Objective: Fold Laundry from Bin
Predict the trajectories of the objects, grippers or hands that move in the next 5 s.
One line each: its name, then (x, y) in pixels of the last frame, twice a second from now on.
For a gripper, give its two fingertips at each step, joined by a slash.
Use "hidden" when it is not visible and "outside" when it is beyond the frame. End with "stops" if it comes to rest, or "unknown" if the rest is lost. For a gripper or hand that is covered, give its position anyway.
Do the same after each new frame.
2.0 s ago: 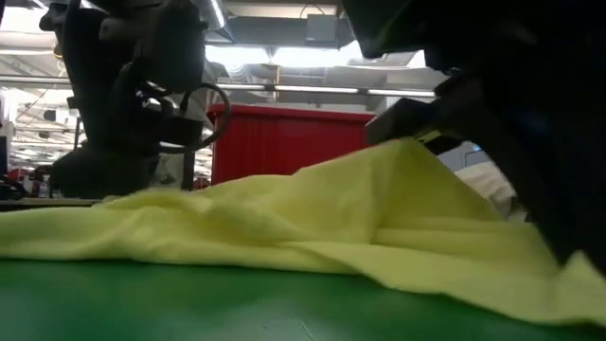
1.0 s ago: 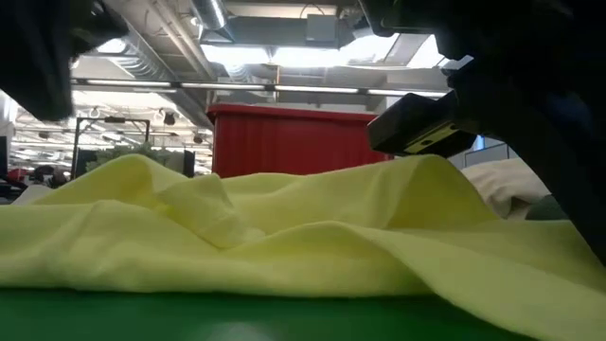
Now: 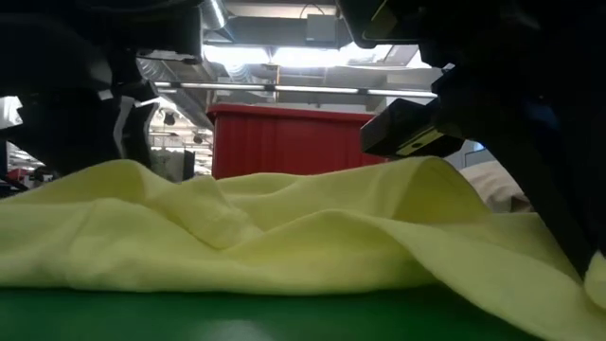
yellow shirt: (303, 235) (303, 235) (279, 232) (260, 224) (259, 227) (262, 232) (265, 237) stops
left gripper: (112, 201)/(148, 194) (106, 189)/(116, 188) (44, 144)/(53, 141) outside outside outside outside outside outside outside outside
right gripper: (586, 281)/(595, 276) (586, 281)/(595, 276) (581, 281)/(590, 276) (581, 280)/(590, 274) outside outside outside (390, 76)/(422, 64) (379, 92)/(398, 87) (360, 105)/(373, 106) (351, 102)/(360, 129)

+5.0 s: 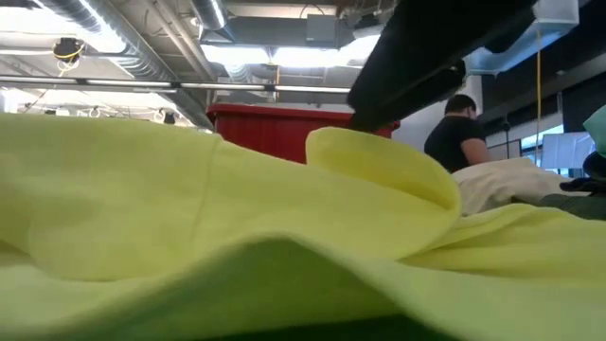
yellow shirt: (265, 237) (265, 237) (270, 232) (274, 197) (265, 193) (253, 197) (241, 199) (232, 198) (235, 193) (252, 186) (272, 179)
right gripper: (351, 102)/(360, 129) (333, 194)/(352, 182) (329, 170)/(341, 166) (389, 31)/(398, 28) outside outside outside outside outside outside outside

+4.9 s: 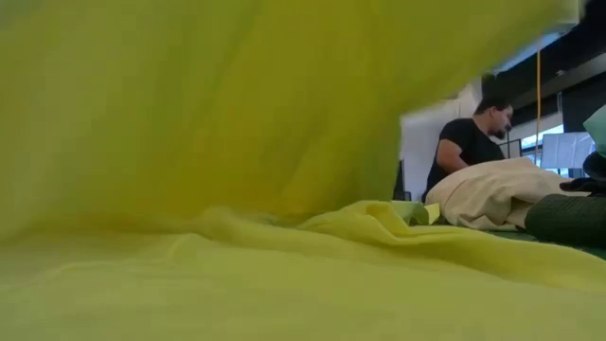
yellow shirt: (265, 180) (298, 175) (300, 173) (302, 172) (303, 170) (303, 170) (303, 170) (310, 185) (320, 208) (331, 232) (331, 232)
left gripper: outside outside outside outside outside outside outside outside outside (95, 208)/(128, 207) (45, 157)/(67, 153)
right gripper: outside outside outside outside outside outside outside outside outside (393, 180)/(412, 180) (375, 120)/(405, 141)

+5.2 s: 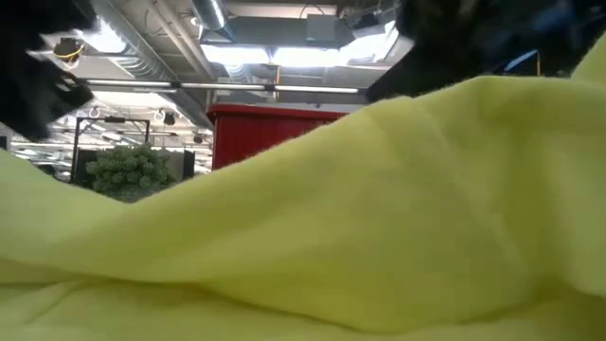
yellow shirt: (331, 232) (330, 234) (325, 240) (322, 242) (322, 242) (315, 206) (312, 194) (316, 198) (318, 200) stops
right gripper: (369, 99)/(402, 128) (486, 174)/(522, 180) (533, 213)/(565, 213) (539, 223)/(563, 223) (536, 223)/(548, 223) outside outside outside outside outside outside

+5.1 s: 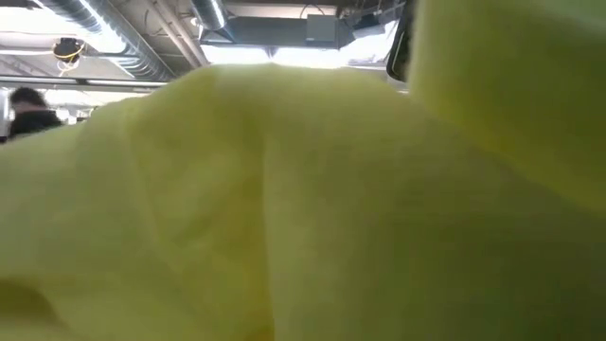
yellow shirt: (322, 204) (319, 215) (317, 234) (317, 242) (317, 242) (317, 242) (313, 200) (305, 178) (299, 179) stops
left gripper: outside outside outside outside outside (85, 204)/(123, 194) (81, 174)/(100, 172) outside outside outside outside

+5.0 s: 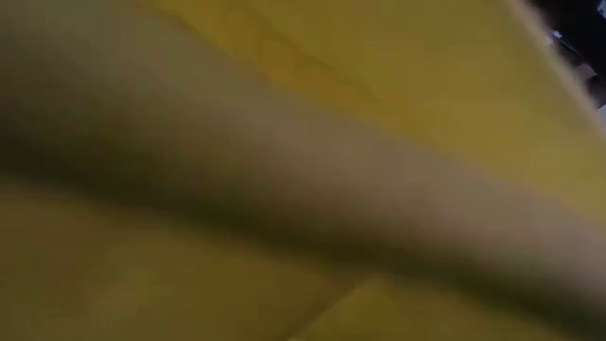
yellow shirt: (298, 180) (298, 180) (298, 180) (298, 177) (298, 175) (298, 175) (298, 175) (299, 176) (299, 210) (290, 258) (284, 260)
right gripper: outside outside outside outside outside outside outside outside outside (485, 231)/(504, 235) (459, 183)/(478, 187)

